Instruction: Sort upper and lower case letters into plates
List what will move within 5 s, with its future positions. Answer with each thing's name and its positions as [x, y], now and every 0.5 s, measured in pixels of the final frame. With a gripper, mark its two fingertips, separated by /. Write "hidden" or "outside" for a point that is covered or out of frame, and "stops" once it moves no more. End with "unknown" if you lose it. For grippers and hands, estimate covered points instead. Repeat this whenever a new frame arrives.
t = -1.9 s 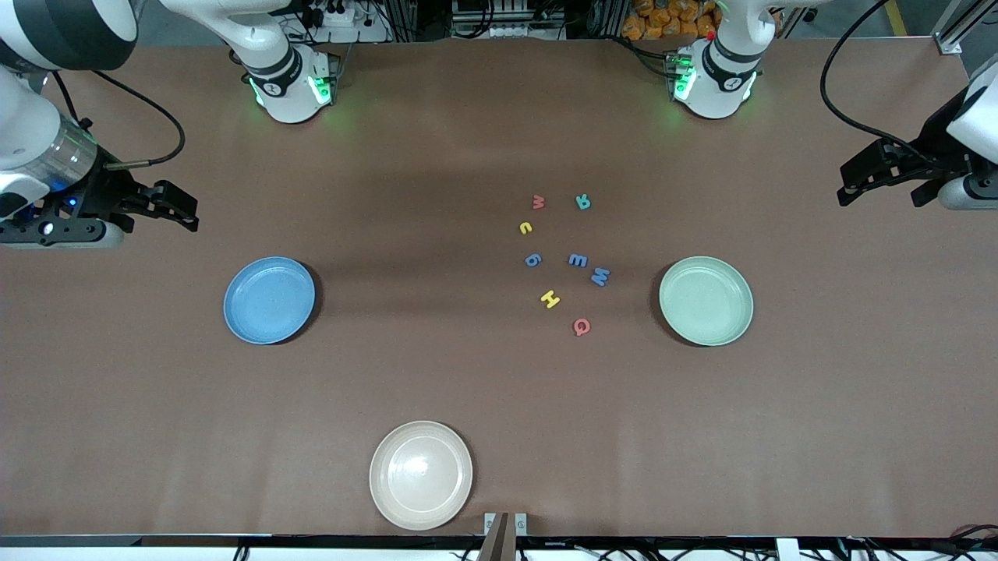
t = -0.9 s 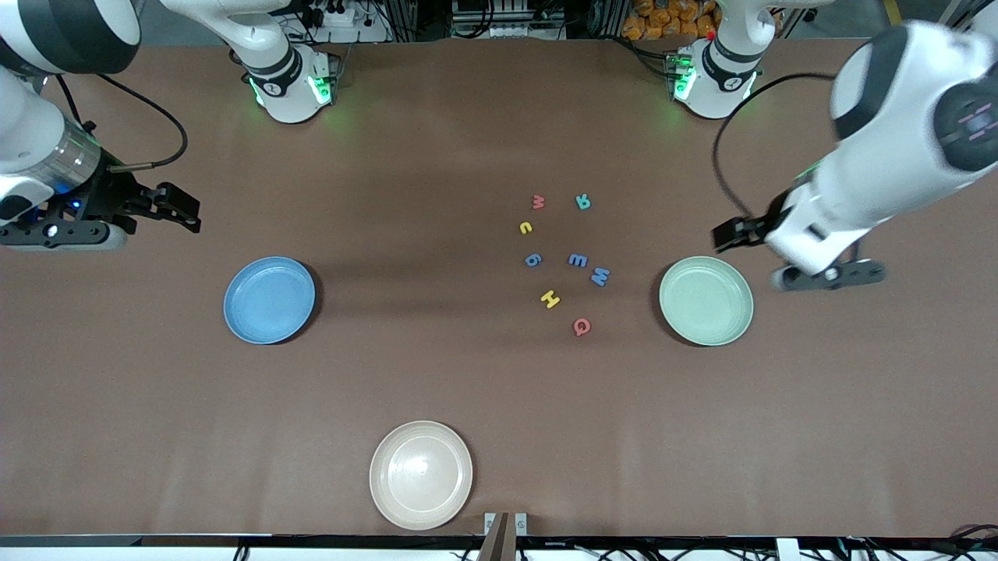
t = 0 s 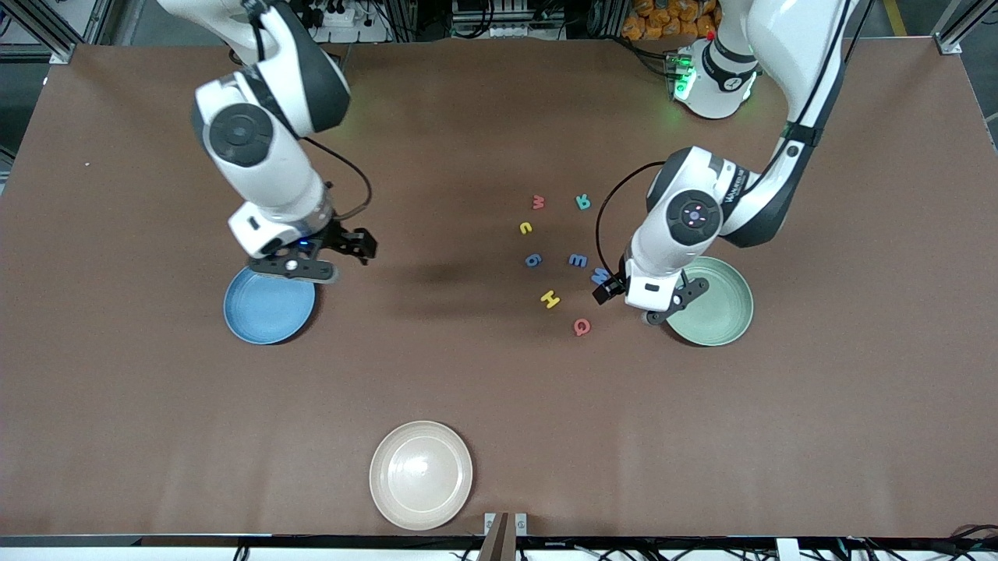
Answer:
robot's left gripper: [604, 297]/[639, 273] [599, 303]/[623, 272] [594, 309]/[612, 276] [590, 296]/[605, 262] [593, 290]/[608, 258] [594, 293]/[608, 260] [593, 295]/[608, 263] [591, 298]/[603, 271] [593, 295]/[600, 279] [632, 295]/[641, 279] [687, 295]/[701, 282]
robot's right gripper: [316, 255]/[364, 260] [412, 242]/[455, 244] [472, 229]/[508, 234] [503, 232]/[534, 238] [509, 234]/[539, 239] [513, 231]/[541, 235] [516, 230]/[544, 232] [514, 234]/[541, 233] [516, 236]/[543, 233] [516, 235]/[541, 232] [518, 234]/[534, 232]

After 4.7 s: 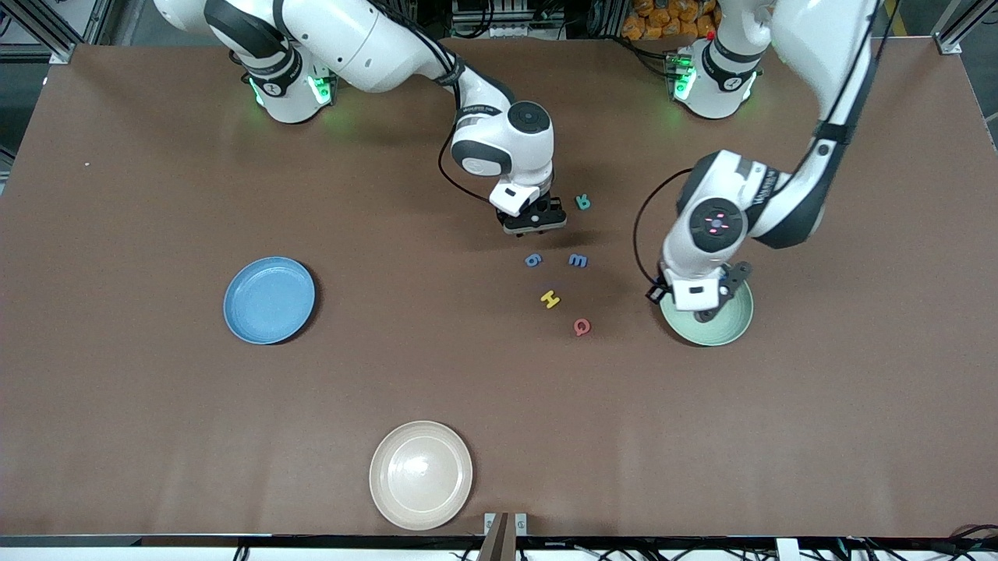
robot's left gripper: [657, 291]/[669, 276] [688, 298]/[706, 282] [664, 302]/[695, 273] [589, 297]/[613, 265] [573, 328]/[604, 302] [557, 331]/[590, 309] [566, 340]/[599, 319] [564, 339]/[593, 321] [569, 337]/[583, 328] [587, 340]/[599, 331] [655, 325]/[671, 318]
robot's right gripper: [517, 235]/[538, 232] [521, 234]/[531, 233] [499, 247]/[511, 246] [392, 267]/[405, 266] [295, 284]/[309, 283] [253, 284]/[267, 283] [233, 287]/[268, 285] [274, 276]/[322, 277] [421, 251]/[465, 253] [499, 248]/[537, 247] [511, 253]/[544, 251]

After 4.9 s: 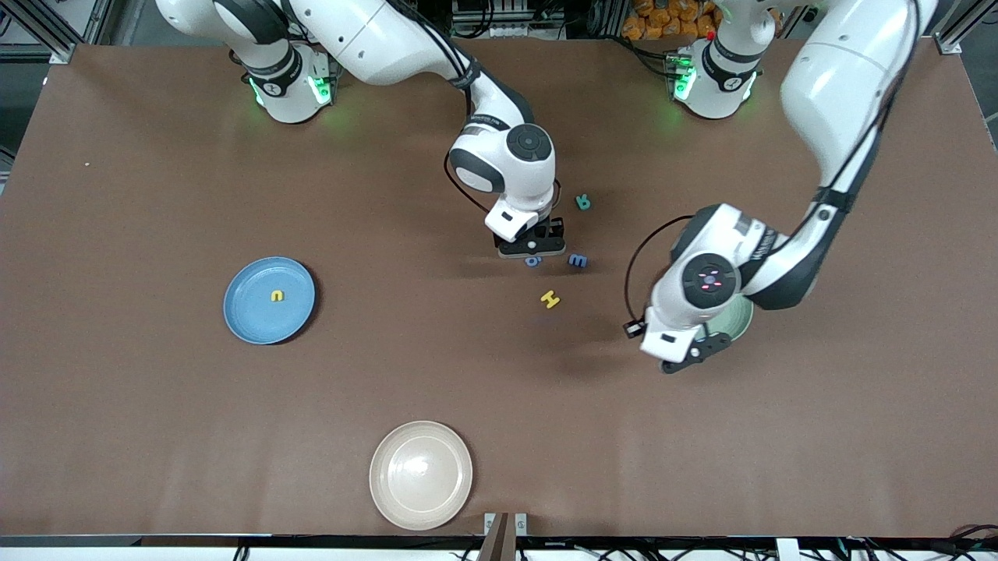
blue lowercase letter g: [533, 260] hidden hidden hidden hidden hidden hidden hidden hidden [254, 310] [254, 310]
robot's left gripper: [641, 329]/[656, 322] [688, 326]/[704, 321] [682, 326]/[712, 315] [633, 324]/[666, 302] [595, 317]/[623, 289] [576, 316]/[604, 289] [532, 317]/[566, 297] [540, 320]/[565, 304] [533, 313]/[557, 298] [535, 310]/[548, 302] [572, 317]/[585, 309]
robot's right gripper: [510, 252]/[543, 250] [519, 260]/[550, 257] [520, 262]/[549, 256] [522, 262]/[547, 257] [527, 264]/[543, 261] [489, 274]/[506, 271] [343, 271]/[362, 270] [251, 278]/[270, 277] [225, 283]/[264, 280] [288, 256]/[336, 253] [415, 200]/[462, 198]

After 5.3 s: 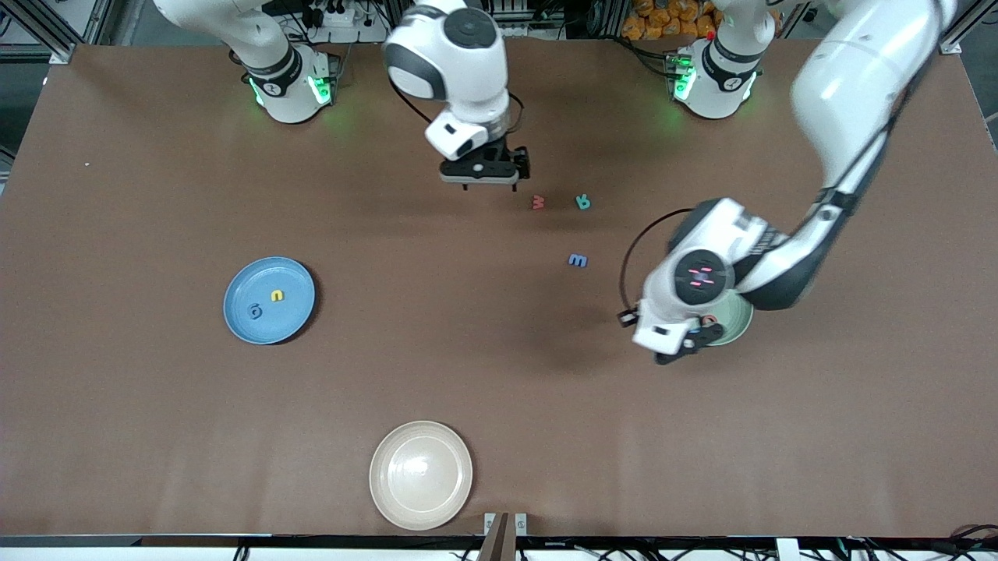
red lowercase letter w: [538, 201] [538, 201] [539, 203] [539, 206] [540, 207] hidden hidden hidden [270, 308] stops
robot's left gripper: [635, 316]/[650, 308] [685, 303]/[700, 298] [702, 287]/[718, 281] [668, 295]/[705, 278] [618, 297]/[651, 272] [585, 268]/[612, 240] [559, 226]/[583, 197] [559, 215]/[588, 194] [569, 219]/[601, 203] [568, 213]/[593, 200] [568, 208]/[586, 199]
robot's right gripper: [464, 188]/[509, 189] [512, 200]/[549, 204] [522, 200]/[553, 204] [526, 204]/[550, 207] [532, 219]/[543, 220] [453, 244]/[465, 244] [300, 278]/[314, 277] [240, 288]/[255, 287] [219, 286]/[266, 283] [251, 263]/[303, 256] [260, 257]/[313, 250]

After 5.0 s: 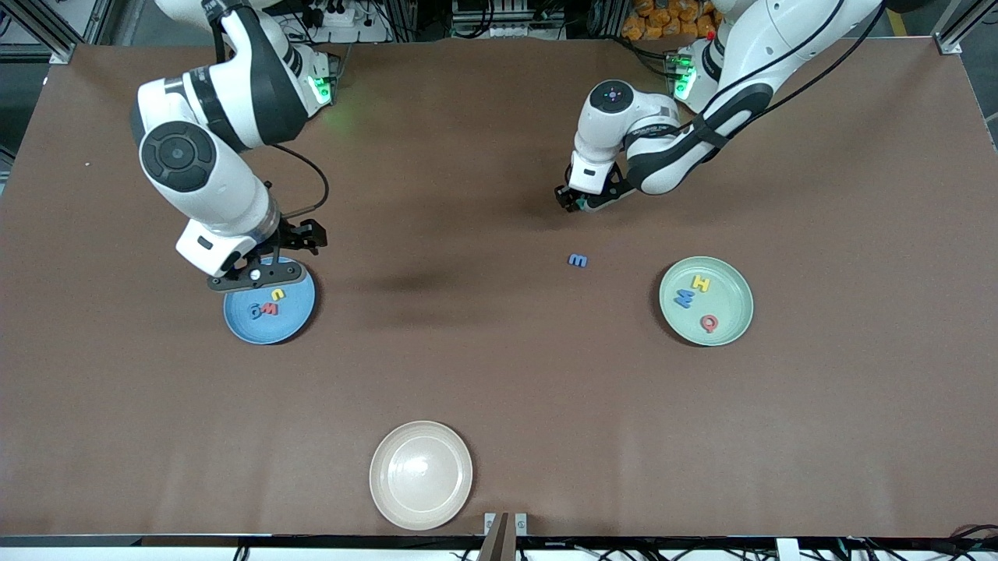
teal uppercase letter R: [583, 201] [593, 214] [602, 227] [614, 240] [645, 255] [691, 271] [726, 284] [725, 294] stops
robot's left gripper: [568, 208]/[586, 199] [571, 206]/[580, 201] [590, 227]/[599, 221] [609, 243]/[617, 237] [620, 253]/[629, 246] [685, 273]/[695, 268] [726, 286]/[738, 281] [724, 292]/[755, 280] [752, 305]/[794, 291] [756, 313]/[802, 297] [799, 314]/[848, 299]
robot's right gripper: [260, 257]/[313, 250] [333, 242]/[383, 243] [403, 244]/[449, 250] [478, 241]/[519, 254] [524, 235]/[559, 252] [546, 245]/[580, 259] [548, 253]/[581, 261] [553, 258]/[586, 257] [556, 272]/[583, 256] [560, 281]/[575, 256] [569, 274]/[581, 247]

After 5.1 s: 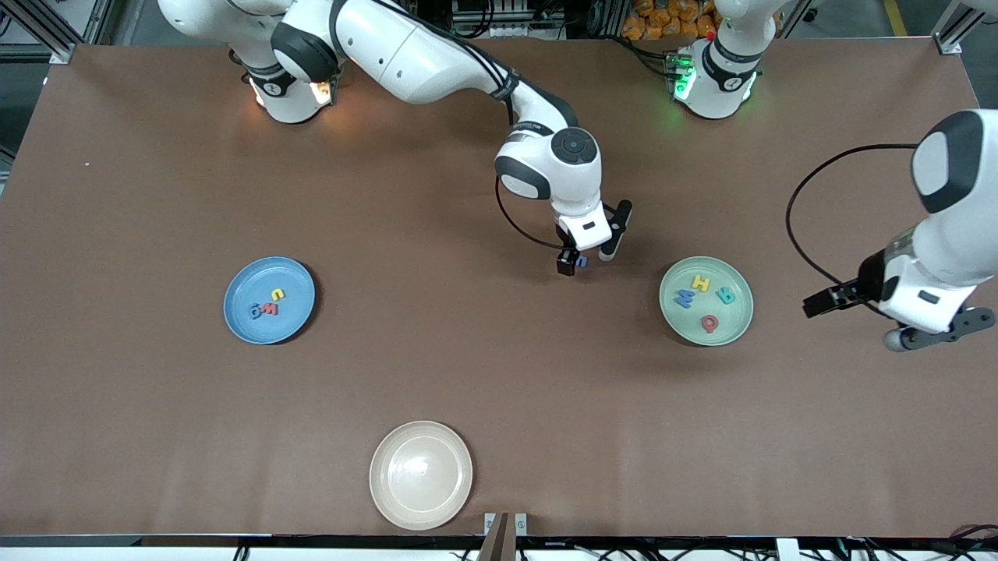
blue lowercase letter m: [577, 260] [577, 260] [577, 260] hidden hidden hidden hidden hidden [289, 301] stops
robot's left gripper: [811, 312]/[860, 297] [872, 295]/[924, 278] [898, 281]/[950, 261] [878, 273]/[934, 257] [866, 273]/[927, 258] [856, 270]/[918, 257] [856, 269]/[918, 256] [844, 254]/[904, 243] [832, 248]/[893, 239] stops
robot's right gripper: [569, 273]/[581, 247] [573, 267]/[583, 243] [576, 267]/[584, 246] [565, 276]/[569, 267] [447, 266]/[456, 258] [275, 273]/[287, 270] [254, 290]/[271, 287] [163, 289]/[213, 285] [40, 222]/[103, 221] [25, 191]/[92, 191] [65, 193]/[129, 194]

